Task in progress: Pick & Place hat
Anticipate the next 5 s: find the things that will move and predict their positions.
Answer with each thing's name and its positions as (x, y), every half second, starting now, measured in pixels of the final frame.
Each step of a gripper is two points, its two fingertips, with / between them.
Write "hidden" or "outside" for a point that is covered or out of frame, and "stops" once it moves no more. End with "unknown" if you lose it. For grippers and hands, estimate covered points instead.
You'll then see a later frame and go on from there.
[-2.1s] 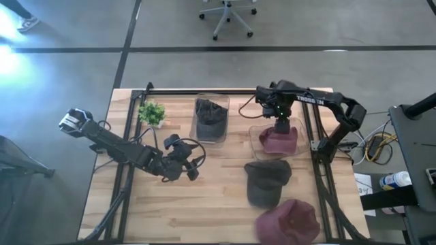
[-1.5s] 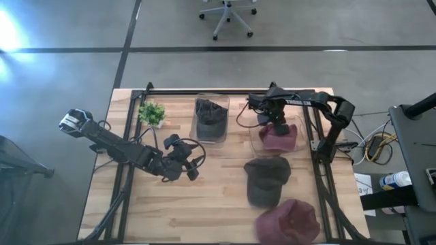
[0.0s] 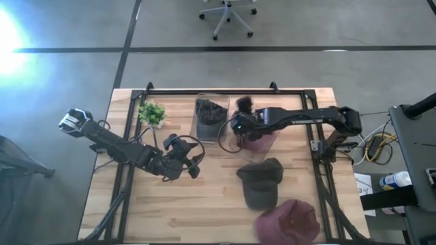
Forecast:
maroon baseball cap: (258, 136) (257, 135) (255, 134) (250, 131) (245, 128) (243, 127) (242, 127) (240, 126) (241, 122) (248, 114) (247, 118)
clear plastic bin: (255, 135) (255, 135) (254, 134) (250, 131) (247, 128) (245, 126) (244, 126) (243, 125) (244, 123) (248, 118) (247, 119)
robot's left gripper: (198, 144)/(205, 152) (200, 147)/(205, 156) (200, 146)/(205, 154) (200, 145)/(206, 154) (200, 145)/(206, 154) (200, 145)/(205, 153) (199, 144)/(205, 154) (199, 144)/(205, 153) (200, 142)/(206, 151) (206, 136)/(211, 145) (210, 132)/(214, 142)
robot's right gripper: (244, 118)/(241, 110) (284, 125)/(290, 120) (290, 143)/(295, 139) (273, 123)/(277, 118) (262, 111)/(268, 107) (258, 130)/(264, 128) (253, 128)/(261, 129) (248, 127)/(253, 128) (249, 121)/(250, 121) (252, 114)/(252, 114) (246, 126)/(246, 127)

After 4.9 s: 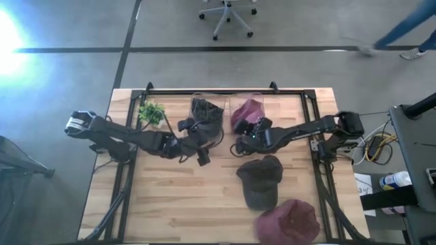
maroon baseball cap: (247, 117) (244, 123) (241, 129) (240, 130) (240, 131) (241, 133) stops
clear plastic bin: (247, 118) (244, 123) (241, 129) stops
robot's left gripper: (210, 131)/(214, 141) (211, 128)/(215, 138) (212, 128)/(216, 138) (208, 147)/(213, 156) (212, 146)/(217, 154) (217, 141)/(222, 149) (219, 143)/(224, 151) (220, 143)/(225, 151) (220, 144)/(225, 153) (220, 147)/(225, 156) (210, 160)/(212, 171)
robot's right gripper: (248, 124)/(248, 124) (241, 138)/(244, 139) (237, 150)/(243, 148) (258, 122)/(263, 119) (257, 130)/(259, 129) (250, 139)/(252, 138) (246, 149)/(248, 147) (250, 143)/(252, 142) (248, 149)/(250, 148) (255, 145)/(258, 142) (271, 171)/(275, 166)

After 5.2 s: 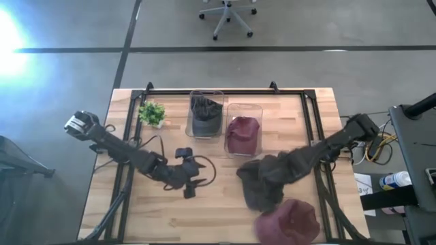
black baseball cap: (260, 182) (260, 182) (260, 182) (260, 179) (260, 177) (260, 176) (260, 176) (260, 175) (260, 173) (259, 170) (257, 170)
maroon baseball cap: (288, 223) (288, 223) (288, 223) (288, 223) (288, 223) (288, 223) (288, 223) (289, 222) (284, 214) (276, 206) (274, 207)
robot's left gripper: (205, 167)/(207, 178) (200, 172)/(201, 183) (198, 171)/(199, 182) (197, 171)/(199, 182) (198, 172)/(200, 182) (198, 172)/(201, 182) (198, 169)/(200, 179) (196, 167)/(199, 176) (196, 166)/(199, 176) (197, 167)/(200, 176) (201, 170)/(204, 180)
robot's right gripper: (272, 184)/(274, 178) (269, 213)/(269, 205) (264, 213)/(265, 208) (262, 209)/(263, 204) (256, 196)/(257, 191) (257, 188)/(257, 185) (264, 212)/(263, 205) (266, 207)/(266, 197) (264, 194)/(264, 185) (260, 184)/(261, 175) (259, 180)/(259, 180)

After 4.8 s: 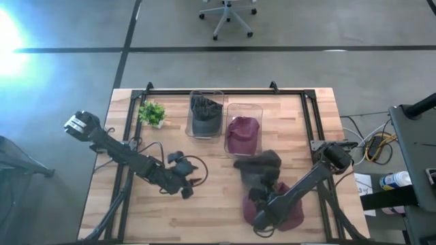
black baseball cap: (258, 171) (255, 169) (253, 154) (249, 151) (242, 153) (225, 151) (208, 155) (204, 156) (199, 157) (196, 156) (196, 153)
robot's left gripper: (198, 169)/(201, 179) (204, 165)/(207, 175) (197, 144)/(204, 154) (206, 145)/(212, 155) (216, 143)/(221, 154) (216, 140)/(222, 151) (211, 137)/(218, 147) (208, 143)/(214, 153) (199, 140)/(205, 151) (191, 140)/(197, 151) (192, 138)/(198, 149)
robot's right gripper: (260, 181)/(261, 177) (261, 174)/(261, 174) (270, 150)/(270, 150) (269, 145)/(269, 145) (262, 148)/(262, 148) (237, 150)/(237, 150) (216, 155)/(216, 155) (206, 158)/(206, 158) (210, 155)/(210, 155) (210, 153)/(210, 153) (211, 149)/(211, 148)

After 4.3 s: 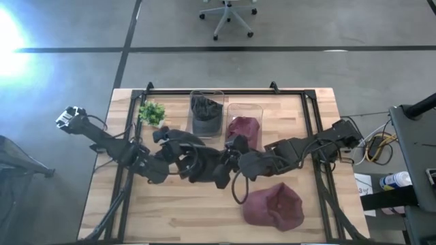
black baseball cap: (196, 157) (196, 155) (196, 152) (197, 147) (202, 134) (207, 122) (210, 111) (205, 108) (205, 108) (207, 111) (209, 113)
robot's left gripper: (193, 139)/(199, 150) (191, 139)/(196, 150) (189, 135)/(196, 146) (189, 136)/(196, 145) (183, 139)/(189, 150) (175, 136)/(182, 146) (165, 142)/(172, 152) (160, 144)/(167, 153) (158, 137)/(165, 146) (153, 121)/(161, 129) (152, 110)/(161, 114)
robot's right gripper: (209, 153)/(209, 153) (211, 150)/(211, 150) (211, 146)/(211, 146) (212, 145)/(212, 145) (217, 142)/(217, 142) (225, 124)/(225, 124) (215, 114)/(215, 114) (210, 108)/(210, 108) (209, 115)/(209, 115) (213, 118)/(213, 117) (217, 117)/(217, 117)

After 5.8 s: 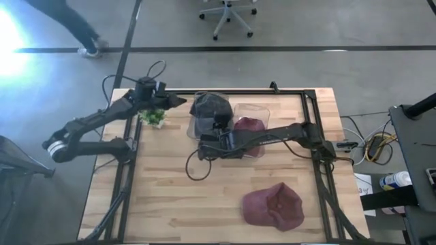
clear plastic bin: (208, 117) (208, 117) (208, 117) (201, 118) (195, 118) stops
black baseball cap: (208, 118) (208, 118) (208, 118) (202, 118) (198, 119) hidden hidden hidden hidden hidden hidden
black baseball cap: (212, 114) (210, 113) (212, 115) (206, 117) (201, 119) (199, 119) (197, 119) stops
robot's left gripper: (181, 102)/(186, 100) (190, 111)/(195, 111) (194, 107)/(198, 107) (196, 116)/(201, 117) (194, 118)/(199, 120) (191, 118)/(197, 119) (190, 113)/(196, 115) (175, 116)/(181, 118) (167, 126)/(174, 129) (169, 131)/(176, 135) (171, 133)/(178, 136)
robot's right gripper: (216, 119)/(216, 119) (210, 117)/(210, 117) (214, 123)/(214, 123) (204, 125)/(204, 124) (201, 128)/(200, 125) (208, 142)/(208, 134) (220, 126)/(224, 122) (223, 135)/(227, 133) (225, 134)/(229, 133) (222, 135)/(225, 131) (217, 139)/(218, 133)

